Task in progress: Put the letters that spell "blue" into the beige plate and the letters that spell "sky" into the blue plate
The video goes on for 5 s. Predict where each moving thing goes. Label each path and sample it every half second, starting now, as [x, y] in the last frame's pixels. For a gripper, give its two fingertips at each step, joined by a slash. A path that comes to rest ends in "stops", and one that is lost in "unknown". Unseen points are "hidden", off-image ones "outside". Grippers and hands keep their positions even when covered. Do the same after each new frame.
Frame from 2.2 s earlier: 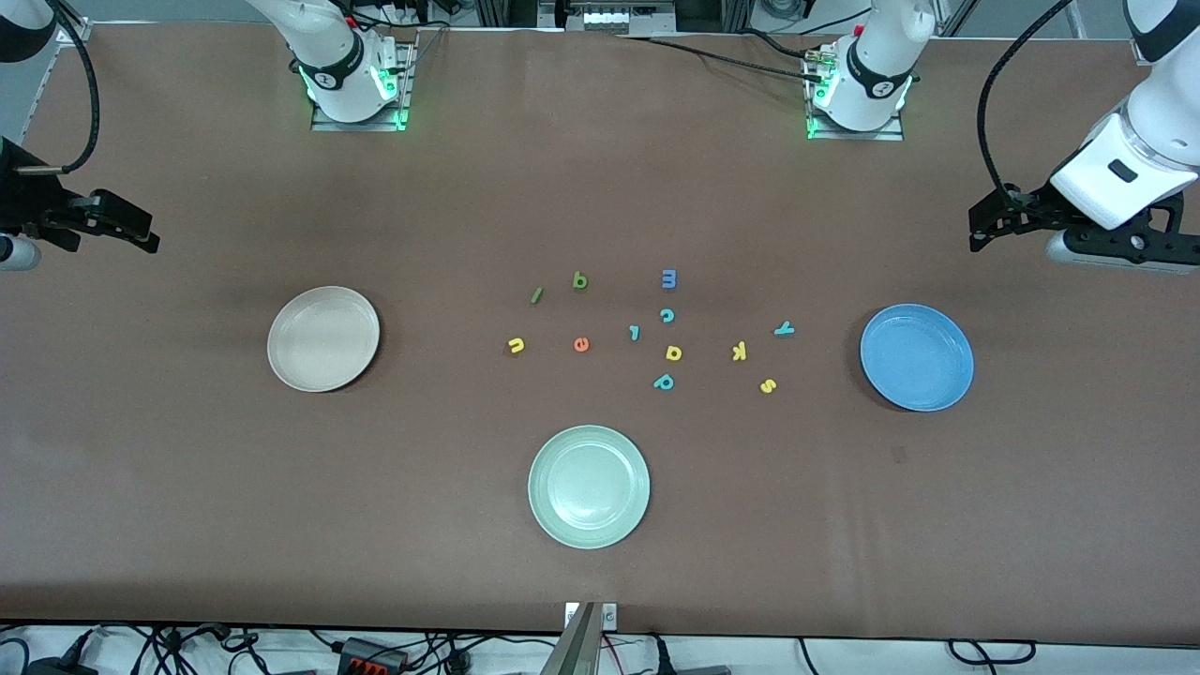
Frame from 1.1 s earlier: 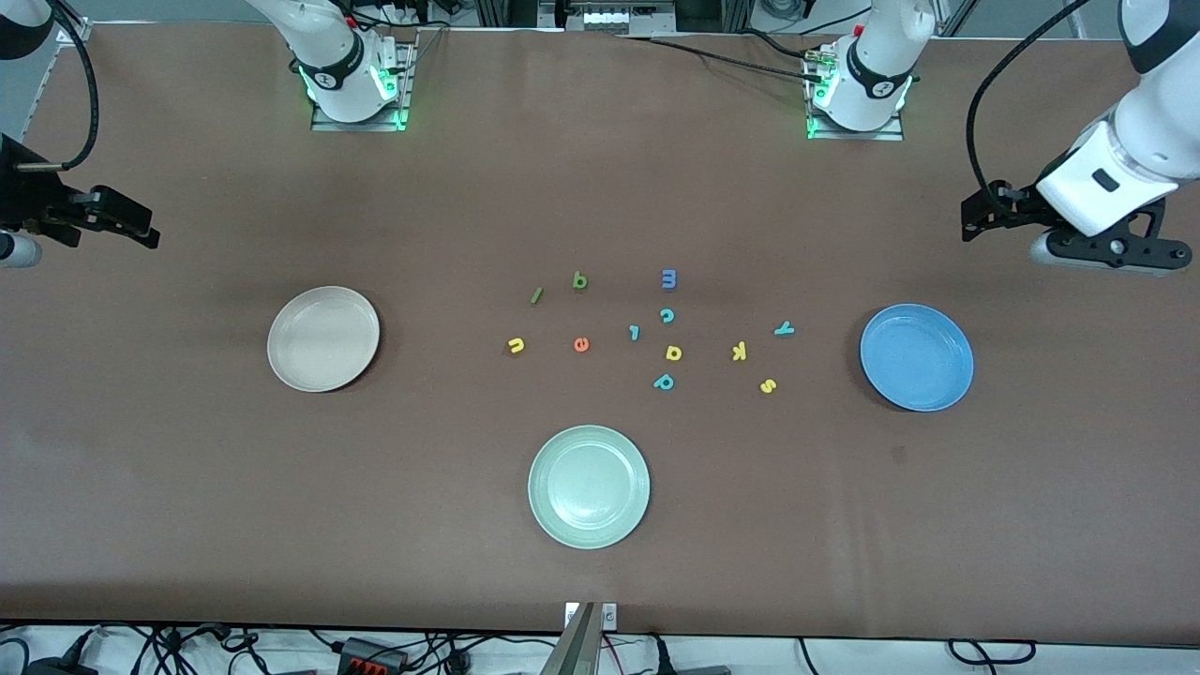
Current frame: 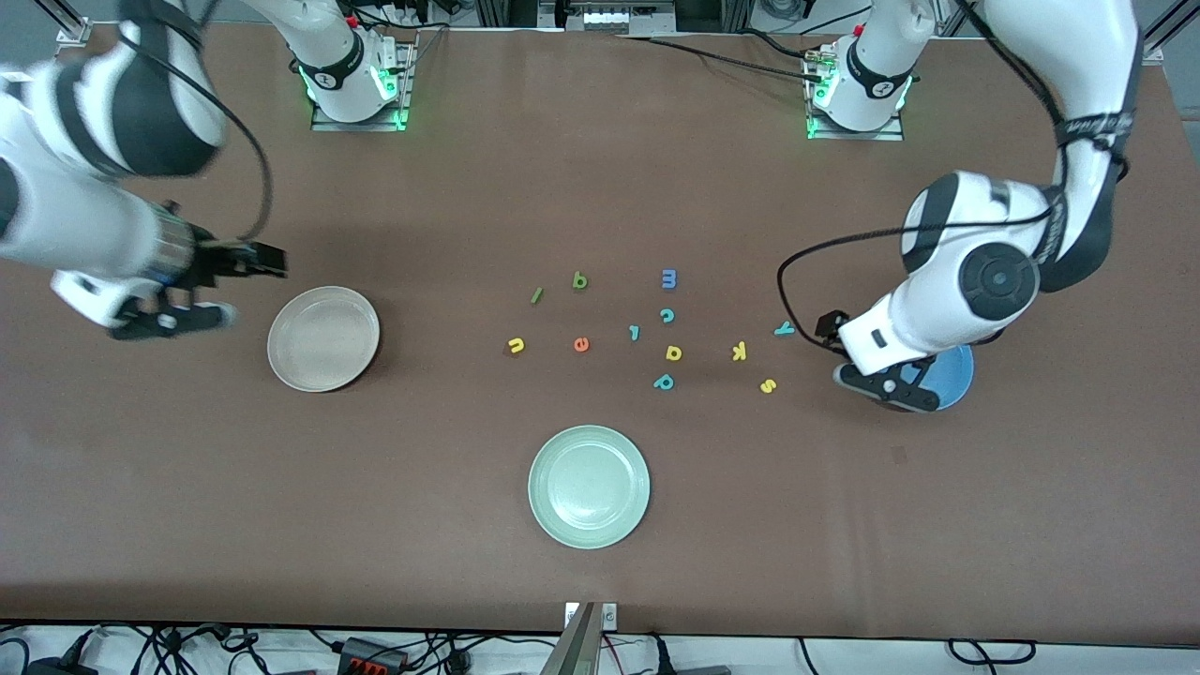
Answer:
yellow letter s: [767, 386] hidden hidden hidden hidden hidden hidden hidden hidden [915, 356] [915, 356]
robot's left gripper: [827, 341]/[883, 360] [775, 372]/[825, 389] [749, 377]/[797, 390] [747, 379]/[788, 390] [759, 385]/[775, 389] [776, 385]/[791, 388] [886, 375]/[902, 378] [910, 354]/[935, 360] [854, 344]/[903, 361] [766, 340]/[816, 353] [719, 343]/[767, 351]
robot's right gripper: [219, 282]/[282, 274] [351, 334]/[406, 320] [445, 347]/[496, 335] [469, 351]/[513, 344] [490, 349]/[530, 341] [500, 348]/[530, 342] [502, 349]/[526, 344] [505, 350]/[518, 348] [469, 370]/[484, 368] [344, 381]/[359, 380] [329, 345]/[343, 345]

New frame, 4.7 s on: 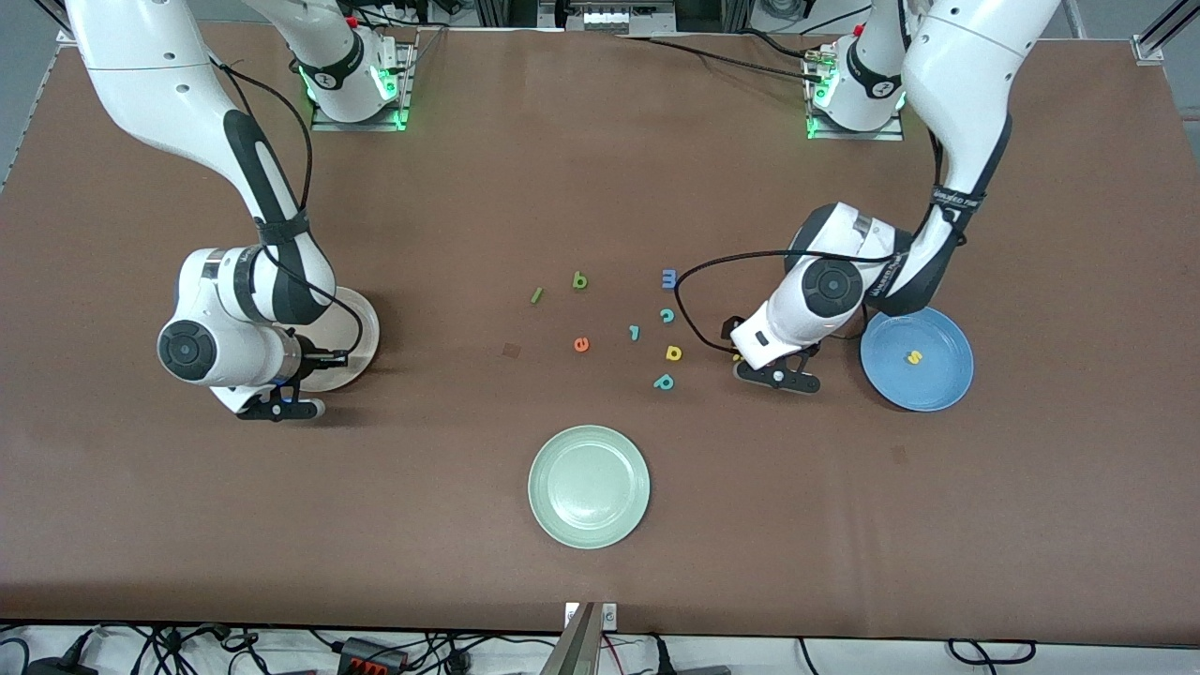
yellow letter k: [739, 351] hidden hidden hidden hidden hidden hidden [881, 347] stops
robot's left gripper: [736, 341]/[785, 351] [717, 346]/[765, 353] [726, 352]/[758, 357] [738, 357]/[750, 358] [814, 360]/[828, 361] [902, 352]/[915, 355] [884, 344]/[916, 351] [816, 334]/[867, 341] [770, 327]/[818, 330] [763, 326]/[805, 329] [770, 330]/[802, 332]
robot's right gripper: [325, 363]/[339, 363] [323, 337]/[339, 337] [338, 346]/[386, 342] [461, 313]/[510, 315] [507, 295]/[547, 304] [517, 293]/[543, 301] [523, 291]/[544, 297] [530, 294]/[534, 296] [483, 325]/[487, 326] [380, 323]/[384, 324] [343, 321]/[347, 322]

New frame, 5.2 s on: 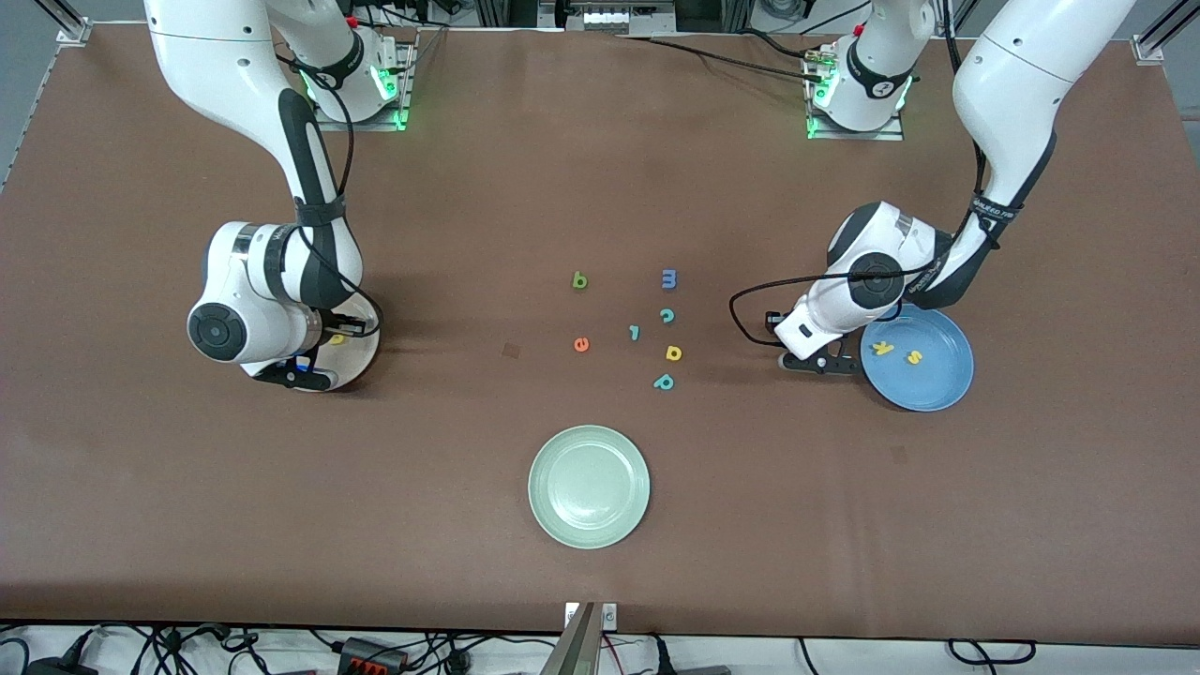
teal letter y: hidden hidden [791, 326] hidden hidden hidden hidden hidden hidden [906, 337] [906, 337]
robot's left gripper: [779, 332]/[797, 334] [795, 332]/[809, 333] [854, 342]/[870, 344] [781, 326]/[818, 330] [779, 320]/[804, 323] [783, 325]/[798, 327] [795, 325]/[809, 326] [858, 338]/[873, 341] [909, 337]/[931, 340] [906, 331]/[962, 340] [951, 308]/[1020, 318]
robot's right gripper: [338, 320]/[353, 323] [368, 327]/[418, 328] [476, 329]/[529, 326] [555, 340]/[604, 333] [562, 346]/[594, 342] [569, 346]/[595, 343] [575, 347]/[589, 345] [537, 363]/[552, 362] [390, 368]/[405, 368] [330, 338]/[345, 337] [295, 333]/[316, 331]

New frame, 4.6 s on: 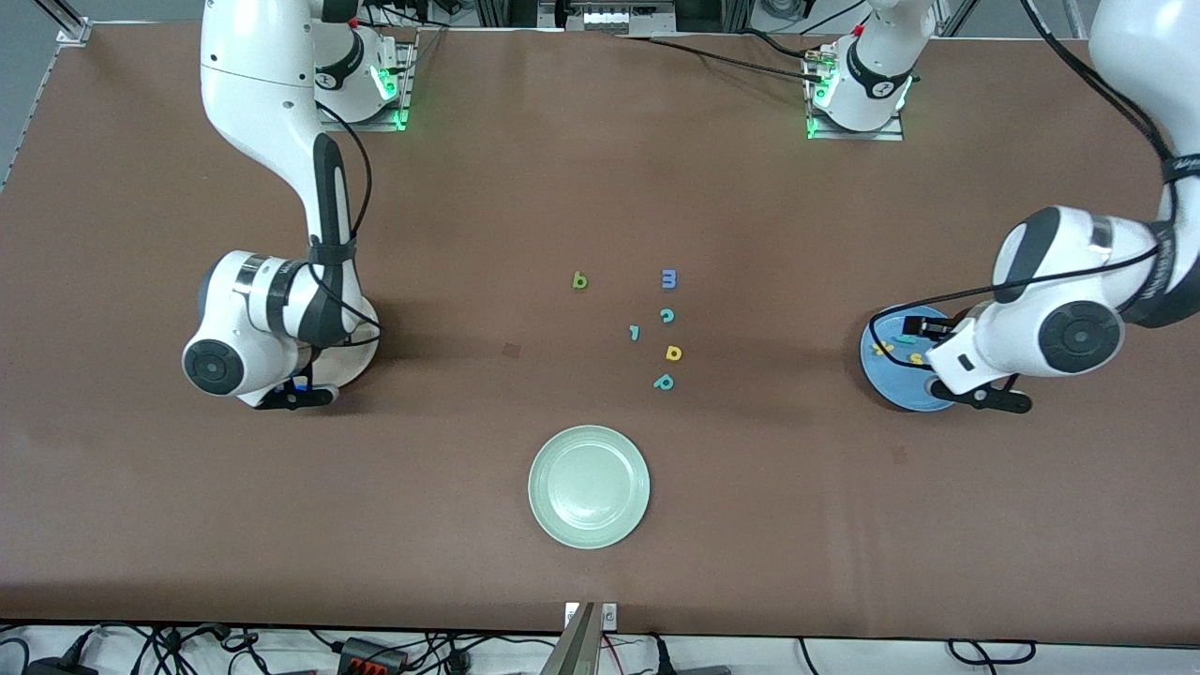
robot's left gripper: [916, 328]/[974, 337] [965, 303]/[1037, 311] [1026, 272]/[1101, 274] [1006, 266]/[1078, 267] [1005, 262]/[1078, 263] [991, 255]/[1065, 258] stops
robot's right gripper: [321, 335]/[336, 334] [293, 335]/[320, 332] [382, 341]/[430, 329] [499, 310]/[548, 300] [552, 288]/[598, 289] [562, 281]/[601, 287] [565, 281]/[598, 286] [576, 283]/[589, 285] [549, 315]/[563, 318] [440, 341]/[455, 343] [346, 332]/[360, 333]

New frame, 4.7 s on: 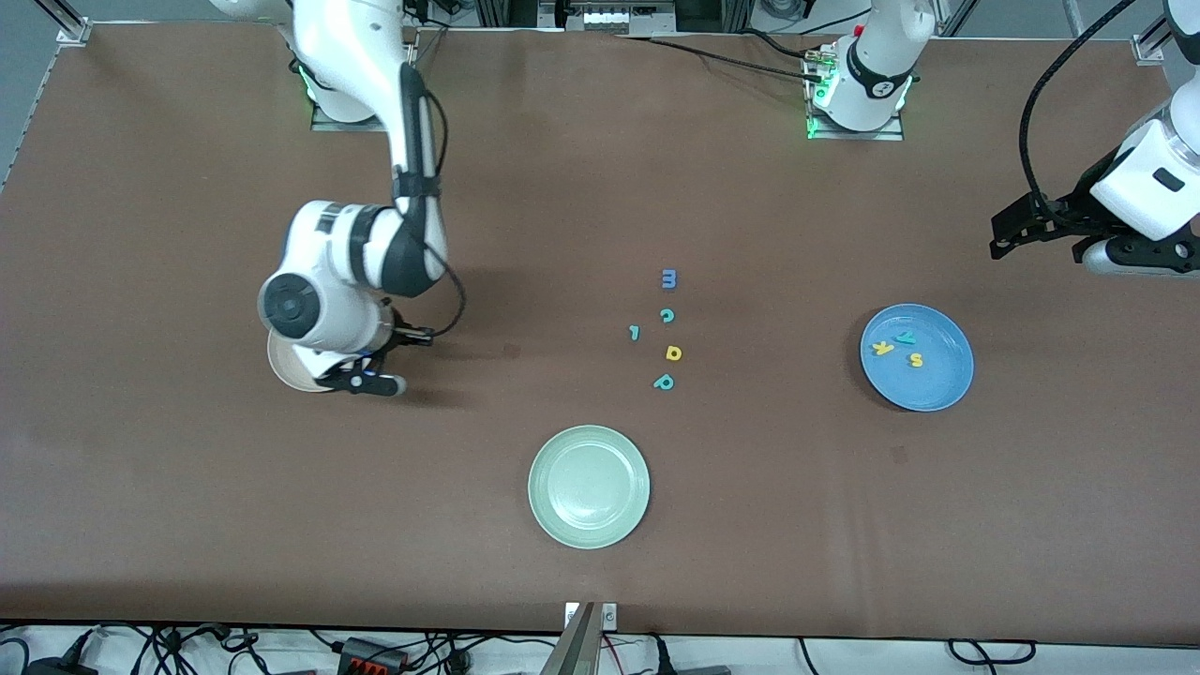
robot's right gripper: [402, 336]/[416, 338] [328, 330]/[342, 330] [315, 319]/[332, 318] [295, 322]/[342, 320] [284, 336]/[334, 333] [288, 345]/[339, 342] [271, 345]/[326, 339] [186, 330]/[246, 329] [74, 291]/[148, 296] [44, 270]/[121, 274] [68, 242]/[142, 245]

